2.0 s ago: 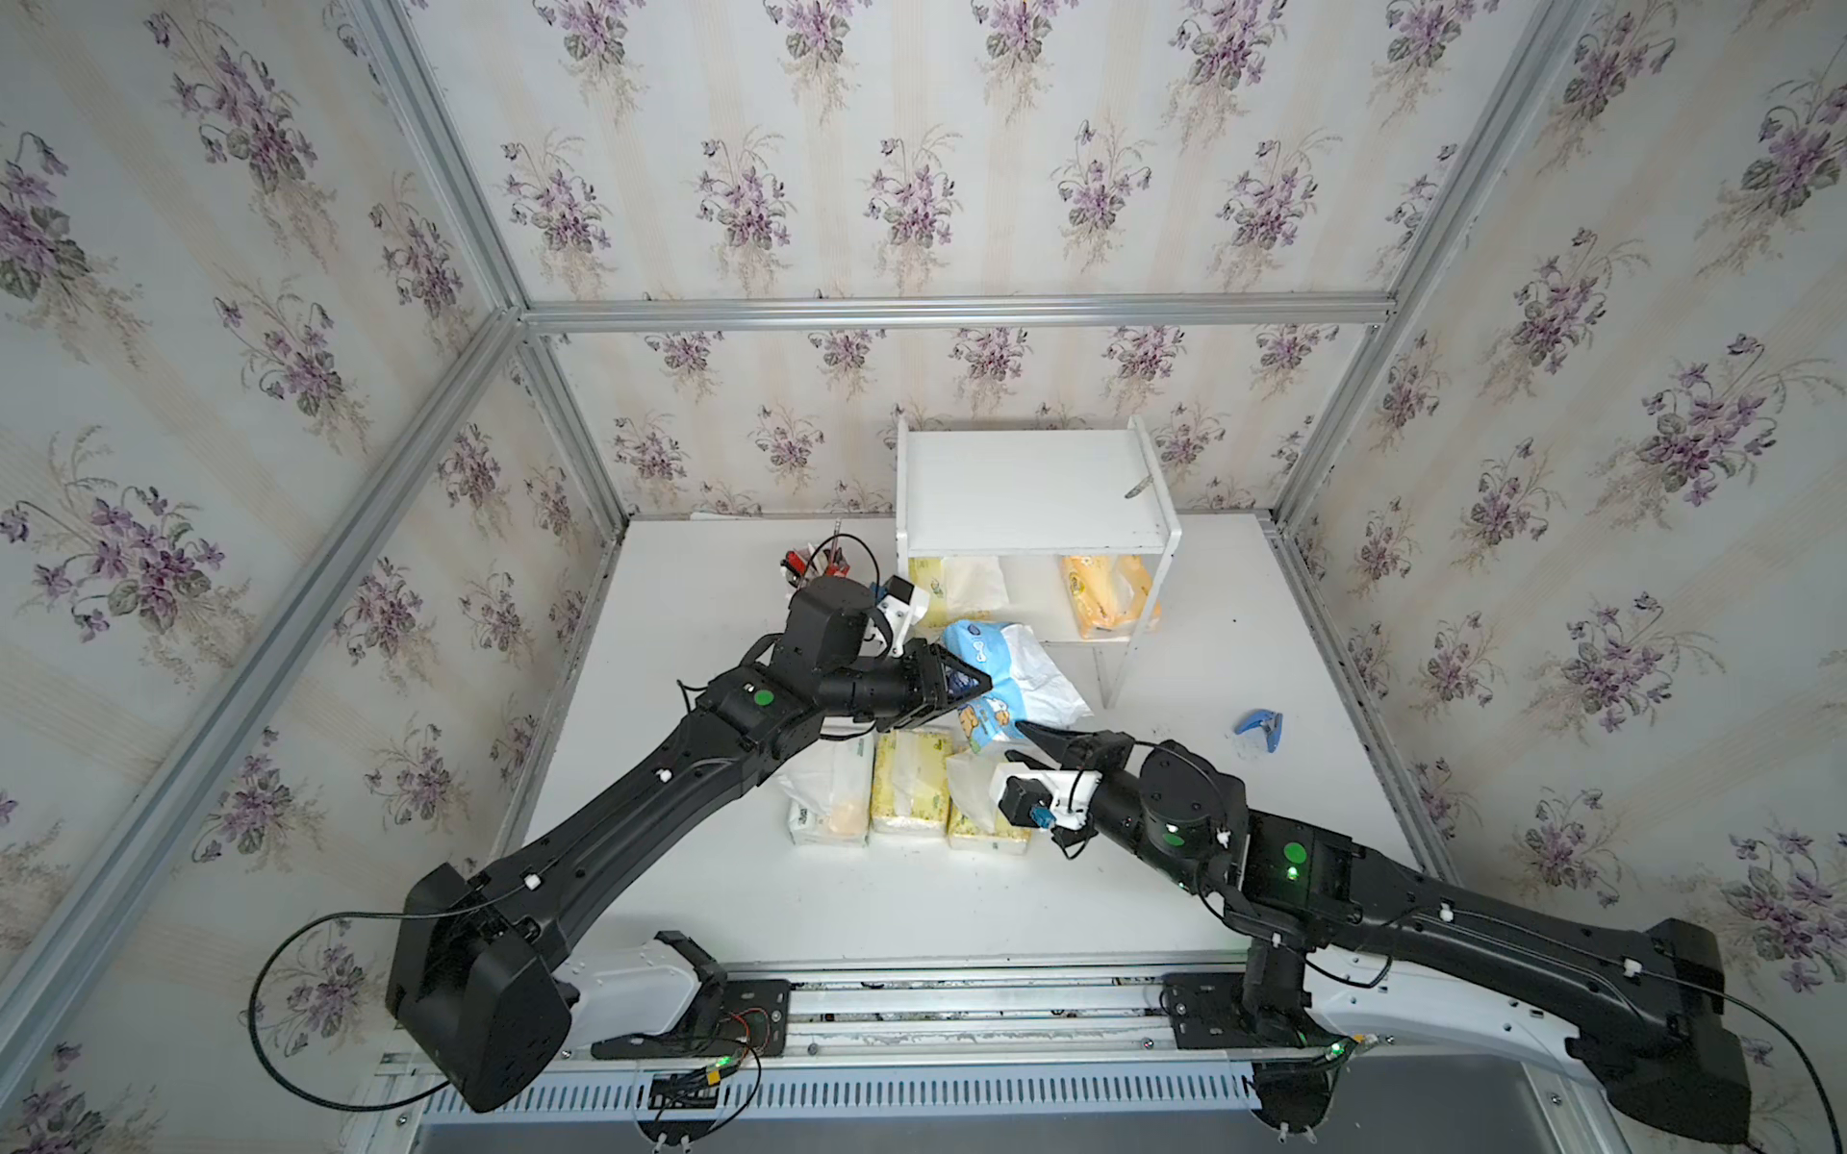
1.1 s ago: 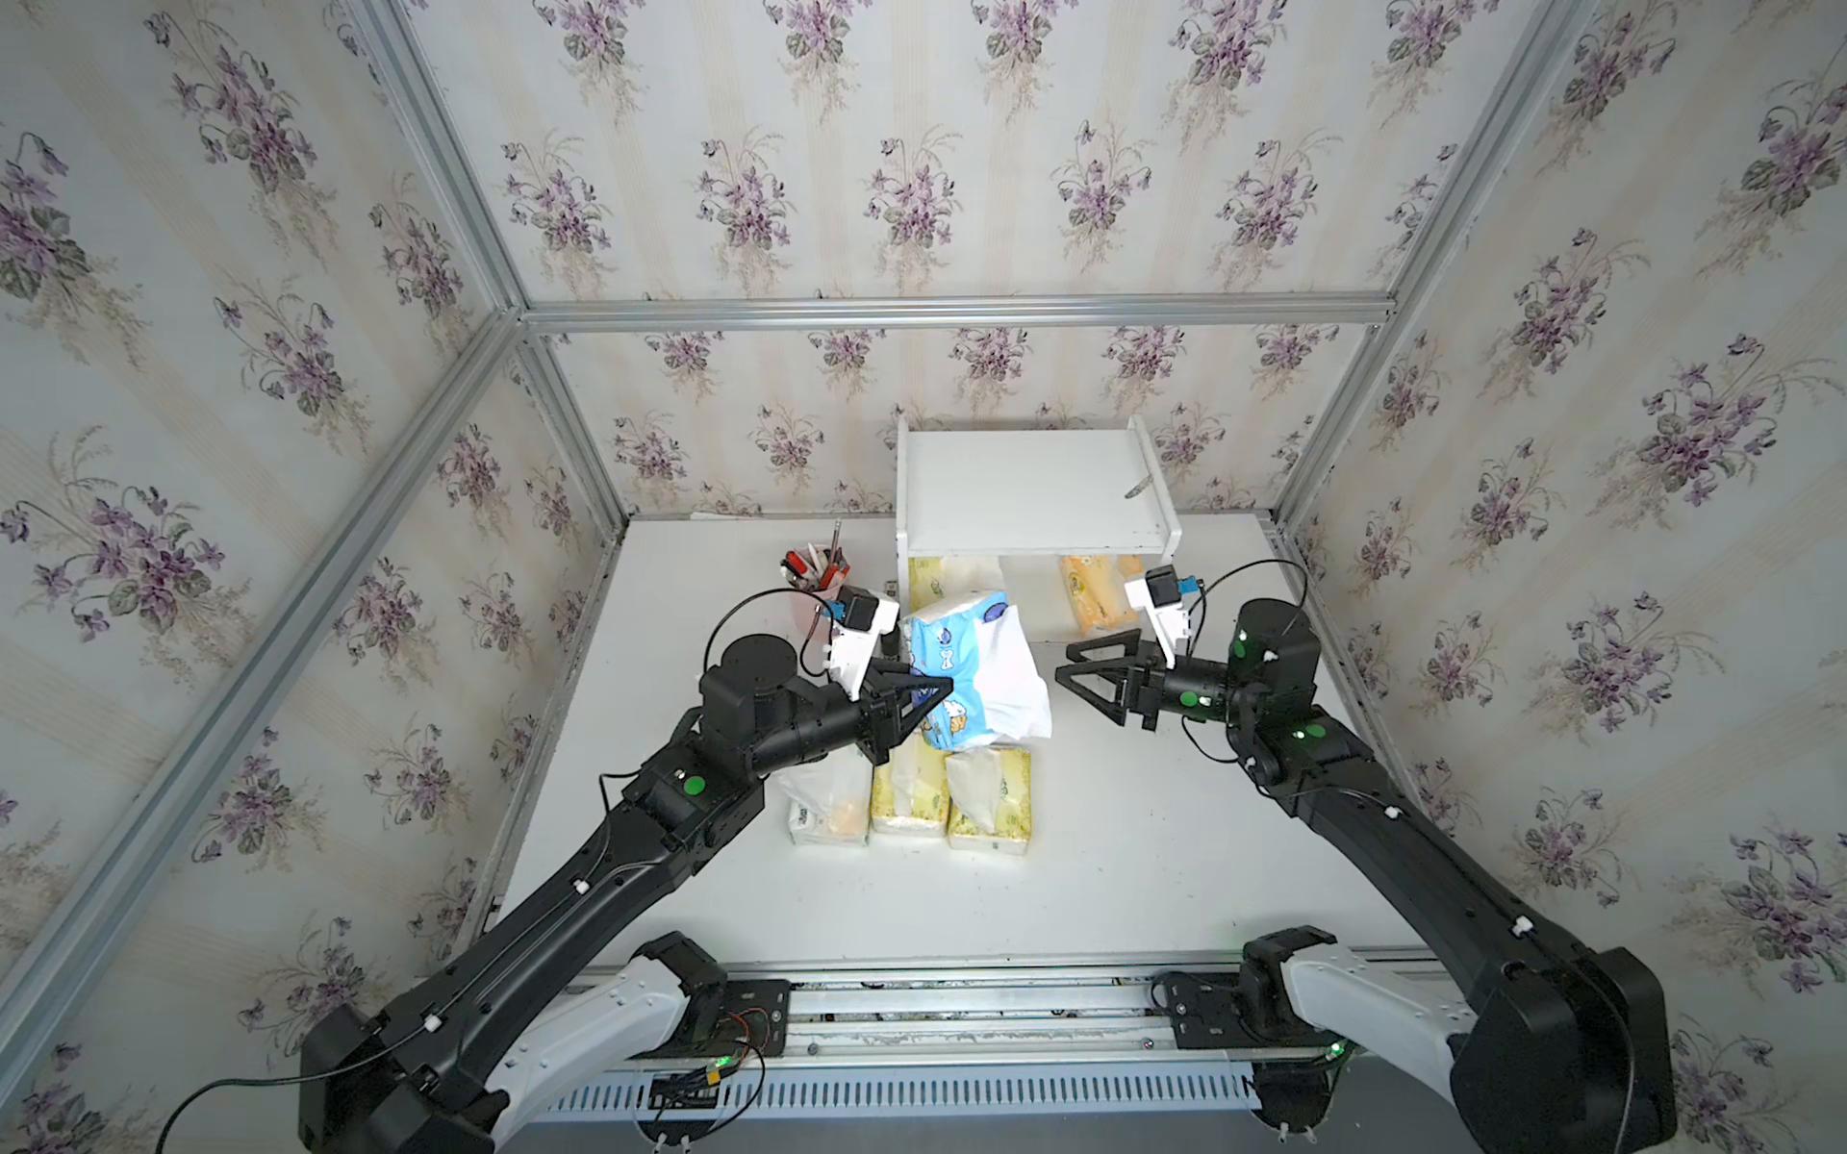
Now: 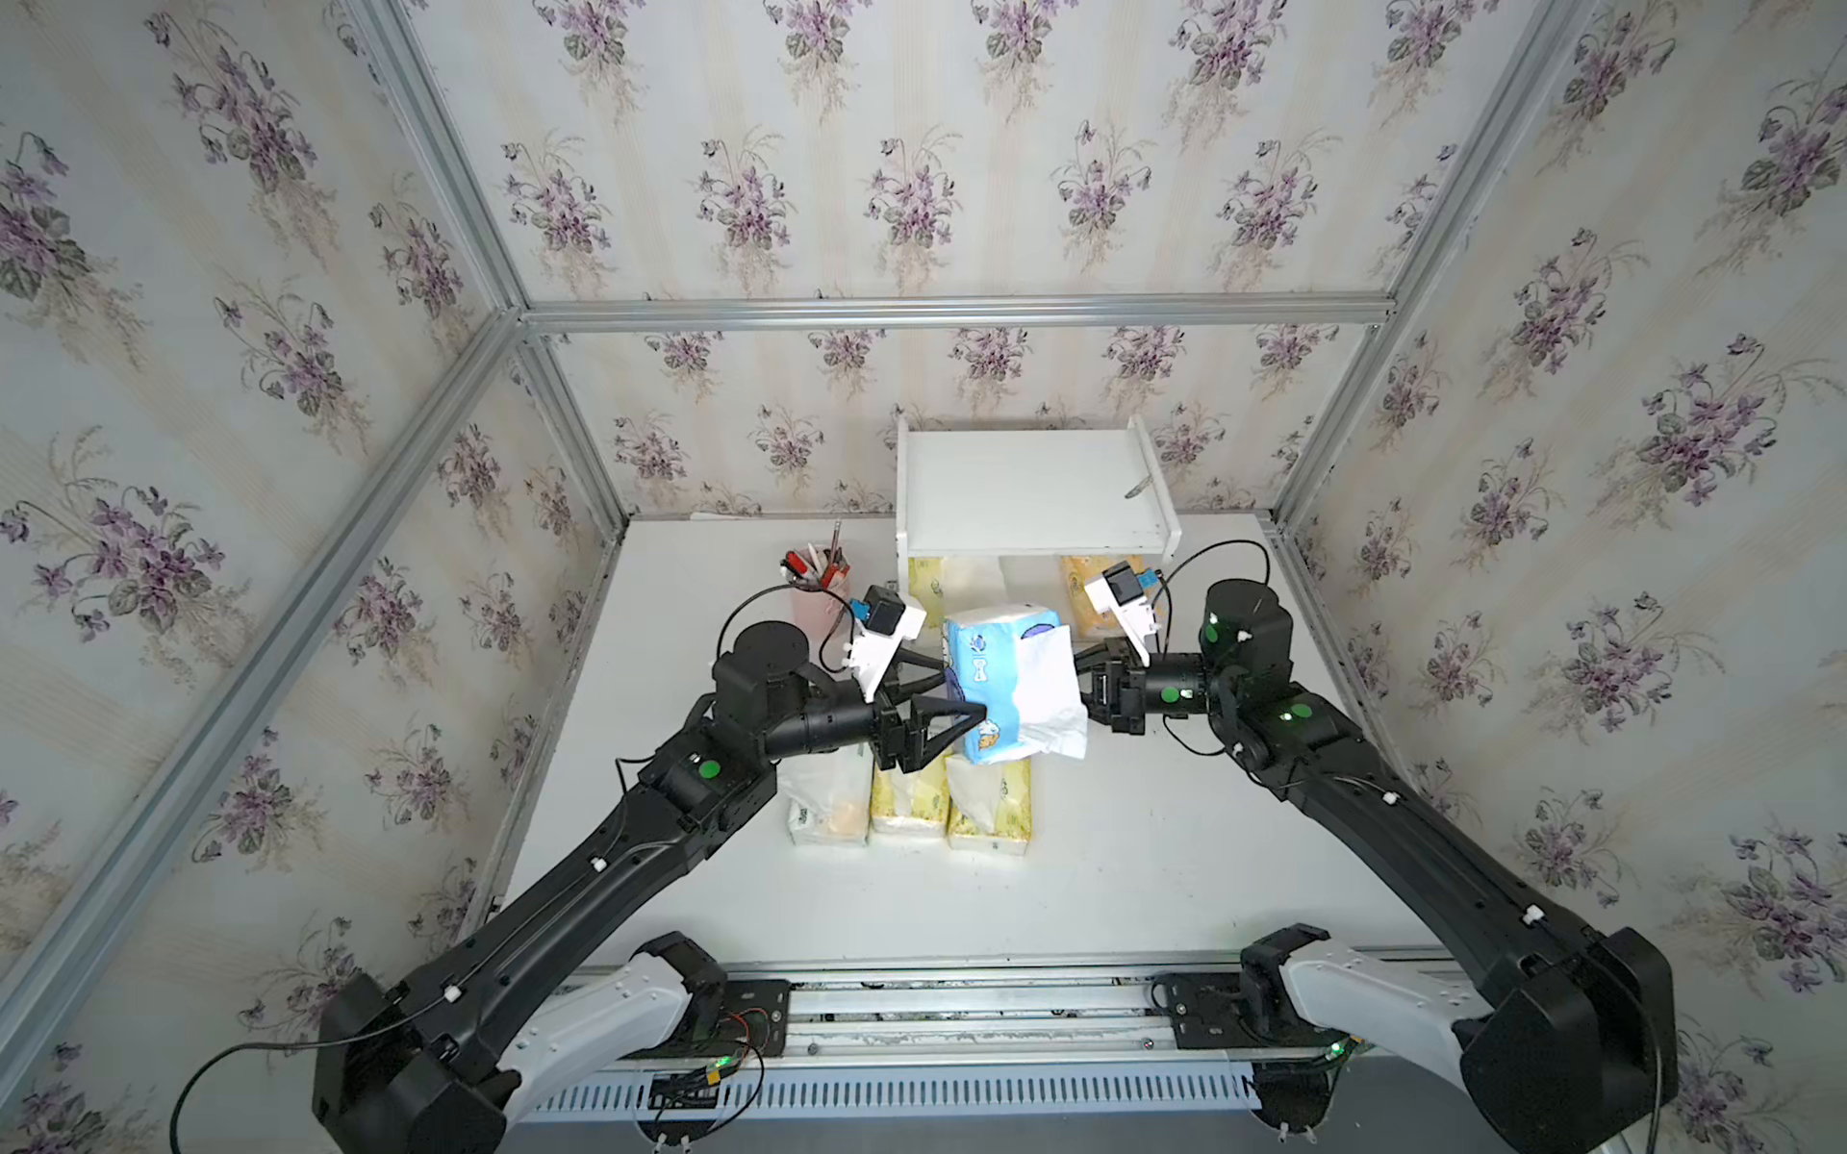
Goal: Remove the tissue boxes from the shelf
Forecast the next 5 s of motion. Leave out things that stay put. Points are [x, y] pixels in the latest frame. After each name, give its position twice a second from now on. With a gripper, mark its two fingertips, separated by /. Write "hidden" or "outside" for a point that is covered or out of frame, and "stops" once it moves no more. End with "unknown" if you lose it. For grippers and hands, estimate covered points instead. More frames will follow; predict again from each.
blue tissue pack: [1016, 684] [1094, 704] [1094, 774] [1074, 788] [1055, 790] stops
robot's left gripper: [955, 671]/[983, 711] [834, 640]/[904, 684] [797, 636]/[876, 670] [795, 643]/[874, 676] [788, 644]/[868, 676] [775, 643]/[858, 671] [748, 683]/[828, 680] [744, 711]/[804, 675] [753, 717]/[806, 678] [756, 739]/[804, 693] [757, 743]/[803, 695]
robot's right gripper: [1032, 685]/[1032, 680] [1109, 711]/[1114, 711] [1116, 779]/[1123, 781] [1094, 792]/[1100, 794] [1057, 788]/[1088, 802] [1074, 763]/[1126, 782] [1096, 726]/[1152, 726] [1008, 750]/[1062, 688] [956, 693]/[977, 634] [933, 667]/[937, 615] [929, 658]/[931, 611]

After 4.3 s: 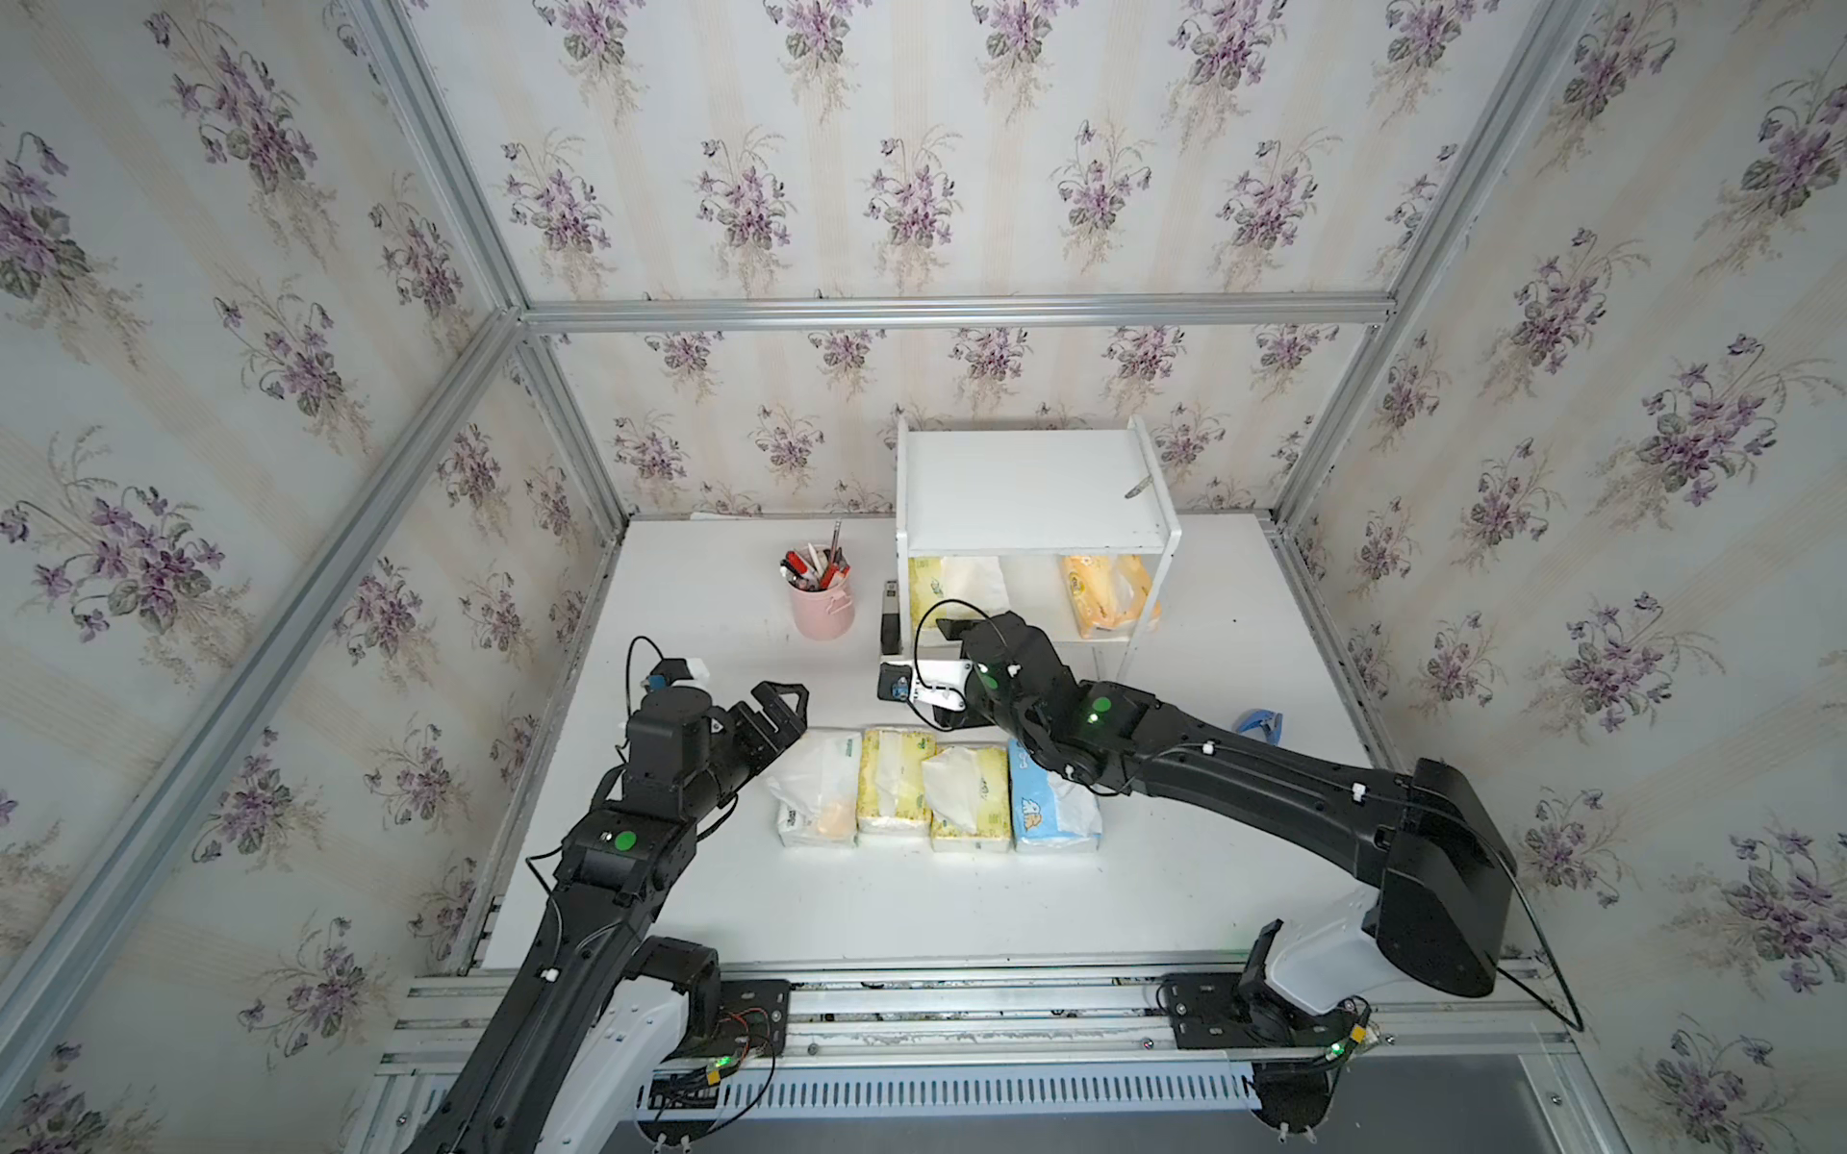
yellow tissue pack: [952, 594] [952, 594] [952, 595] [956, 599] [984, 618] [1002, 660] [1007, 678] [1004, 675] [996, 673] [973, 676] [968, 670]
robot's left gripper: [755, 735]/[804, 691] [757, 742]/[804, 695] [757, 745]/[803, 697] [757, 748]/[805, 700] [799, 716]/[839, 679] [874, 680]/[907, 652] [942, 682]/[973, 661] [961, 682]/[981, 670] [965, 671]/[968, 669] [934, 673]/[939, 674] [931, 661]/[936, 666]
robot's right gripper: [933, 675]/[942, 621] [927, 660]/[929, 608] [935, 656]/[935, 620] [939, 640]/[940, 637] [969, 666]/[970, 663] [992, 714]/[993, 711] [996, 727]/[997, 724] [995, 721]/[996, 717] [983, 736]/[992, 708] [1062, 650]/[1096, 610] [1074, 652]/[1087, 635]

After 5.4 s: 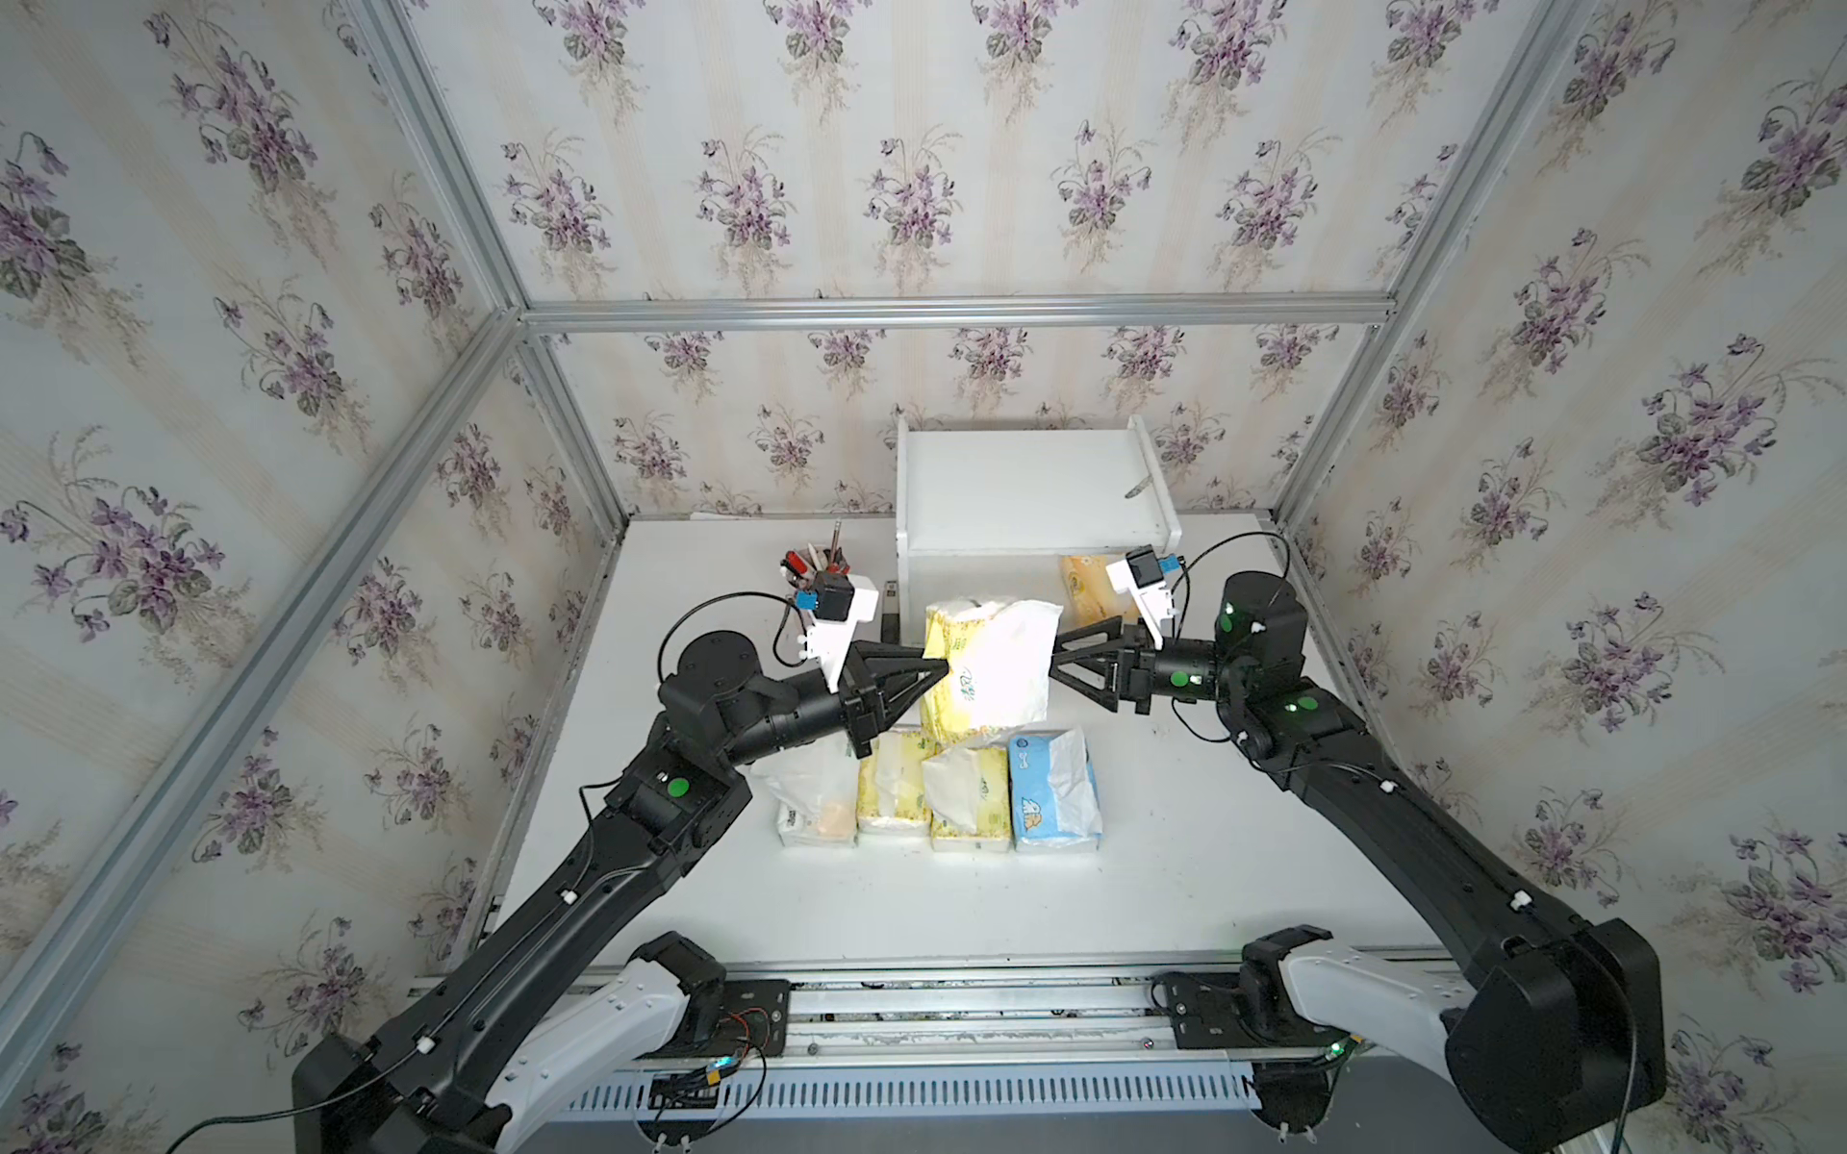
yellow tissue pack: [984, 672] [984, 672] [984, 677] [1014, 677] [1082, 675] [1137, 707] [1151, 770] [1129, 790] stops
robot's left gripper: [941, 659]/[945, 665] [941, 660]/[945, 666] [946, 668]/[950, 675] [938, 661]/[956, 690] [846, 648]/[904, 697] [783, 646]/[860, 678] [785, 638]/[863, 670] [790, 636]/[866, 669] [794, 636]/[870, 669] [794, 635]/[870, 668] [822, 636]/[892, 671]
robot's right gripper: [1044, 664]/[1050, 645] [1025, 685]/[1022, 660] [1008, 674]/[1005, 654] [1009, 668]/[1009, 664] [1106, 673]/[1110, 670] [1157, 704]/[1164, 704] [1170, 764]/[1178, 766] [1138, 788]/[1146, 789] [1125, 771]/[1143, 777] [1141, 743]/[1188, 758] [1168, 694]/[1216, 709]

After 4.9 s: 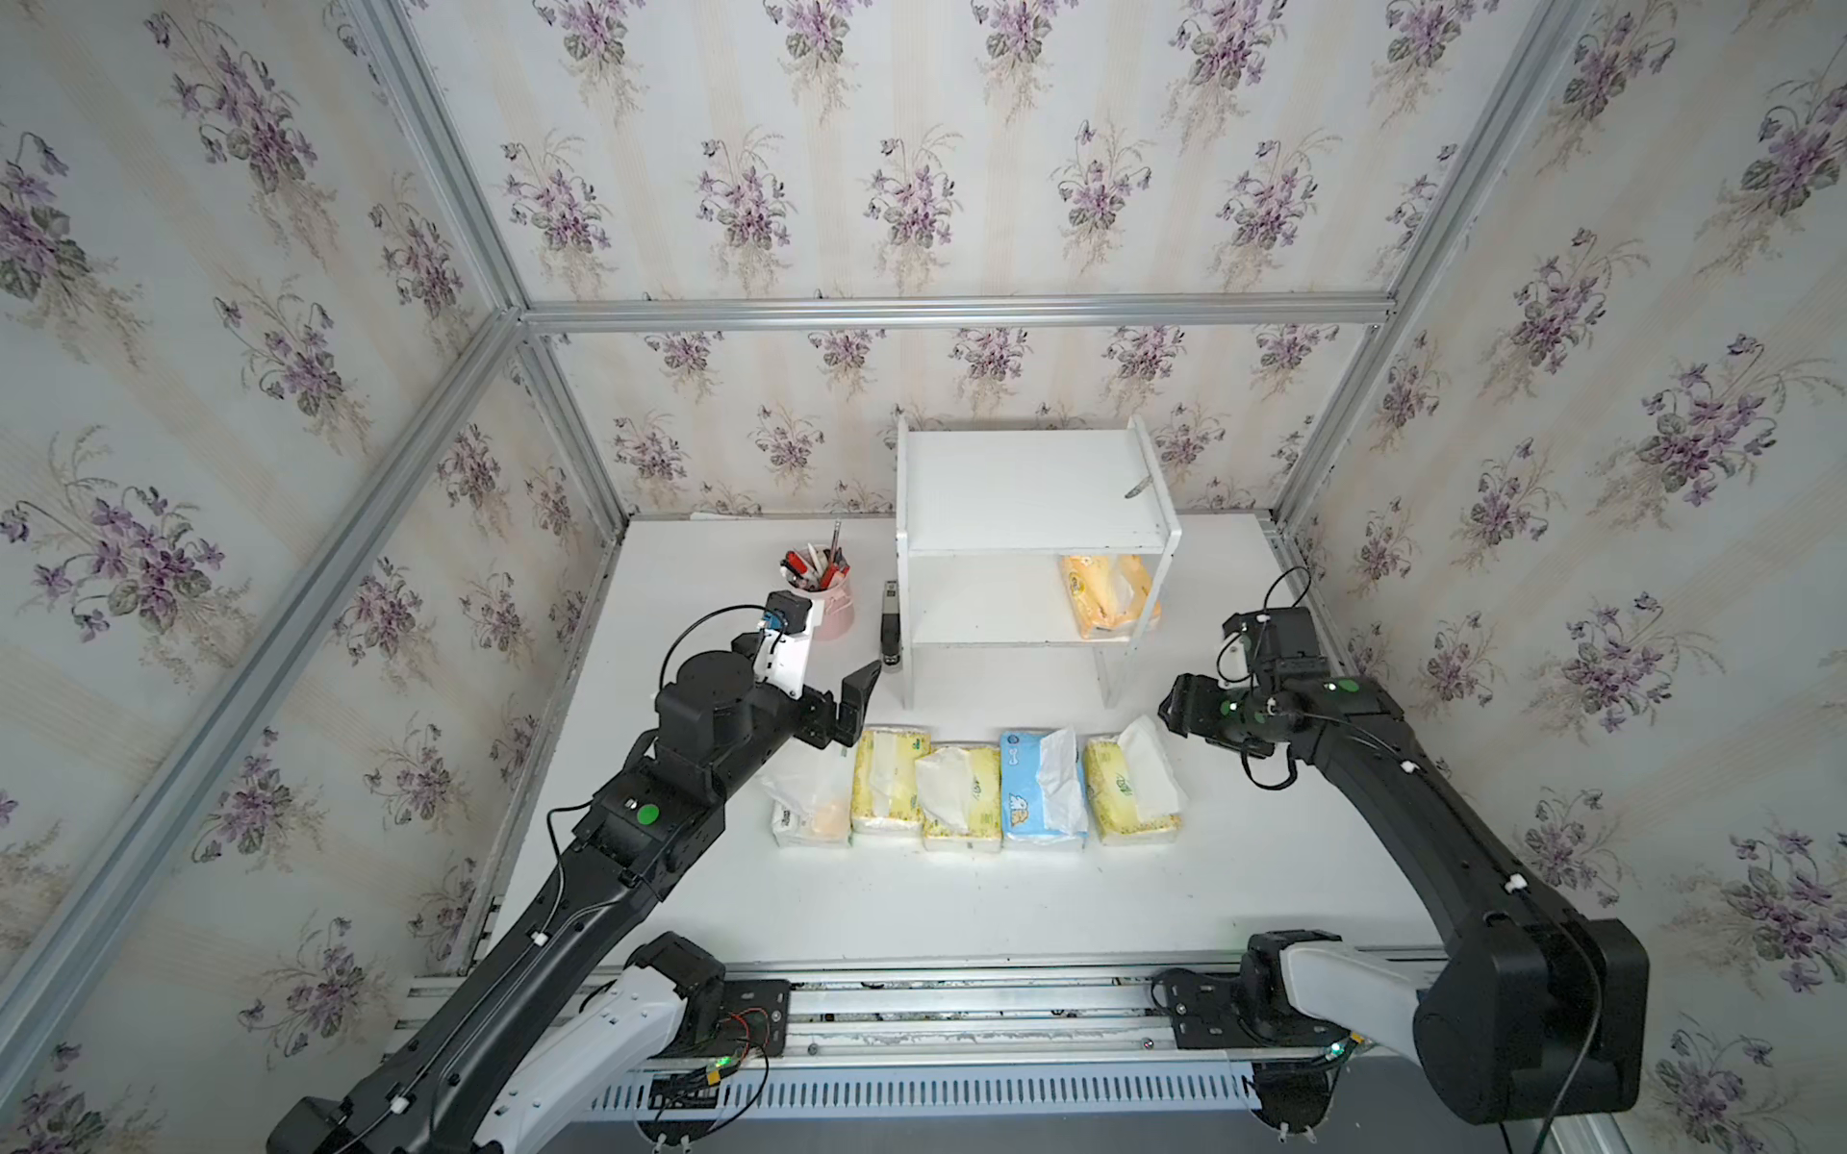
orange tissue pack: [1105, 591] [1105, 591] [1105, 591] [1105, 591] [1105, 591] [1090, 593] [1072, 613] [1077, 649] [1087, 665] [1115, 666] [1162, 679]
robot's left gripper: [805, 634]/[879, 666] [927, 659]/[975, 718] [1048, 648]/[1077, 710] [1093, 625]/[1108, 672] [1097, 621]/[1107, 653] [1091, 630]/[1094, 639] [1058, 660]/[1059, 663] [1062, 699]/[1062, 701] [1076, 723]/[1076, 726] [1081, 709]/[1084, 732] [1005, 644]/[1031, 702]
robot's right gripper: [1162, 712]/[1210, 727] [1189, 659]/[1239, 680] [1217, 631]/[1263, 648] [1231, 641]/[1281, 661] [1226, 650]/[1276, 670] [1217, 657]/[1266, 676] [1178, 663]/[1213, 677] [1149, 662]/[1166, 684] [1115, 674]/[1133, 696] [1136, 680]/[1140, 683] [1202, 693]/[1210, 697]

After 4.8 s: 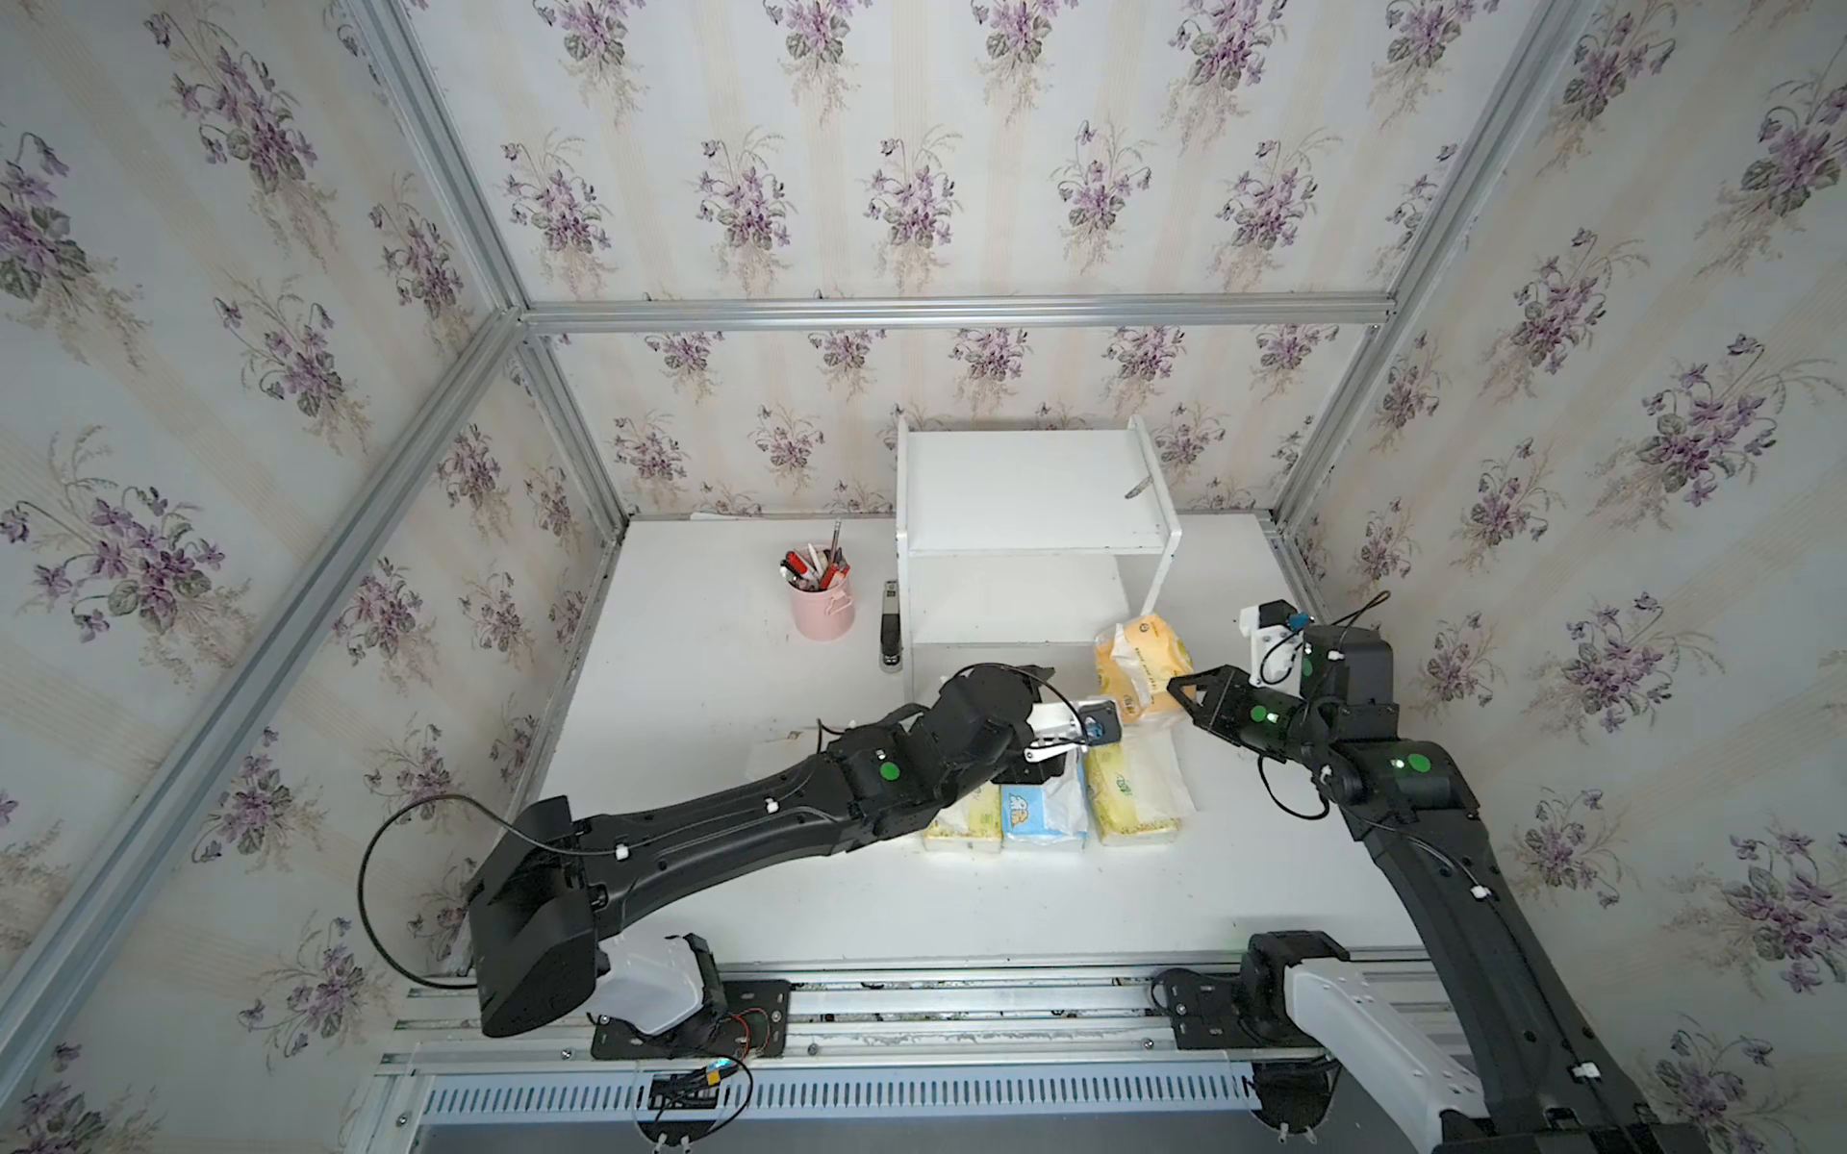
orange tissue pack: [1143, 666] [1190, 699] [1216, 726] [1206, 738] [1204, 743] [1207, 749] [1208, 756] stops
robot's left gripper: [1050, 671]/[1065, 728] [932, 612]/[980, 670] [911, 601]/[966, 653] [925, 593]/[979, 646] [927, 594]/[980, 646] [904, 590]/[960, 641] [800, 584]/[879, 614] [651, 668]/[736, 650] [634, 703]/[717, 686] [638, 711]/[717, 695] [665, 703]/[740, 695]
robot's right gripper: [1172, 685]/[1178, 688] [1225, 715]/[1233, 719] [1222, 739]/[1231, 743] [1221, 733]/[1229, 737] [1225, 742]/[1249, 757] [1230, 742]/[1264, 764] [1255, 677]/[1294, 697] [1254, 646]/[1323, 675] [1239, 663]/[1307, 688] [1197, 670]/[1261, 682] [1187, 676]/[1253, 681]

